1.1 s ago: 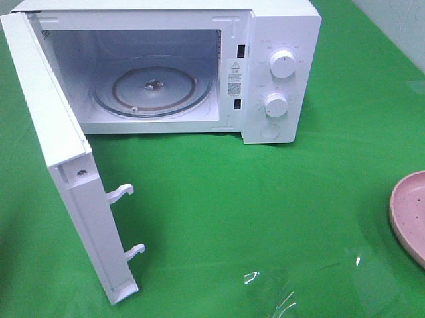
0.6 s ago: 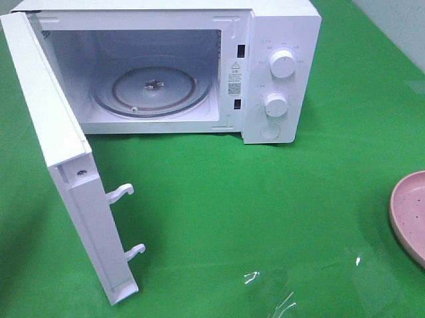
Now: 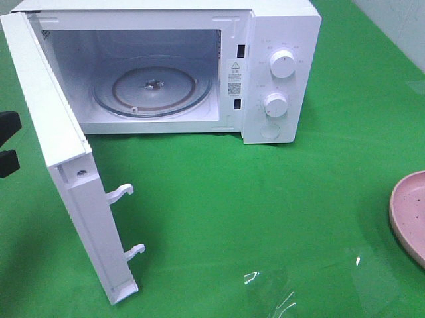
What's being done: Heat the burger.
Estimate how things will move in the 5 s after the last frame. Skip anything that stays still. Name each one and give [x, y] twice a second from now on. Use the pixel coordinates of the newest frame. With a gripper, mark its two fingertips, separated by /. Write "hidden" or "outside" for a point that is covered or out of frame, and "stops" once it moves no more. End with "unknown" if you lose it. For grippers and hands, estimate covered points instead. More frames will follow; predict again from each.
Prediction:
white microwave door: [66, 147] [90, 126] [114, 105] [138, 84] [139, 83] stops
black robot gripper: [20, 121]/[18, 162] [68, 103]/[74, 137] [117, 85]/[131, 112] [165, 66]/[187, 87] [183, 75]/[205, 94] [202, 85]/[223, 102] [216, 110]/[228, 133] [195, 137]/[195, 176] [96, 112]/[102, 165] [8, 82]/[20, 142] outside

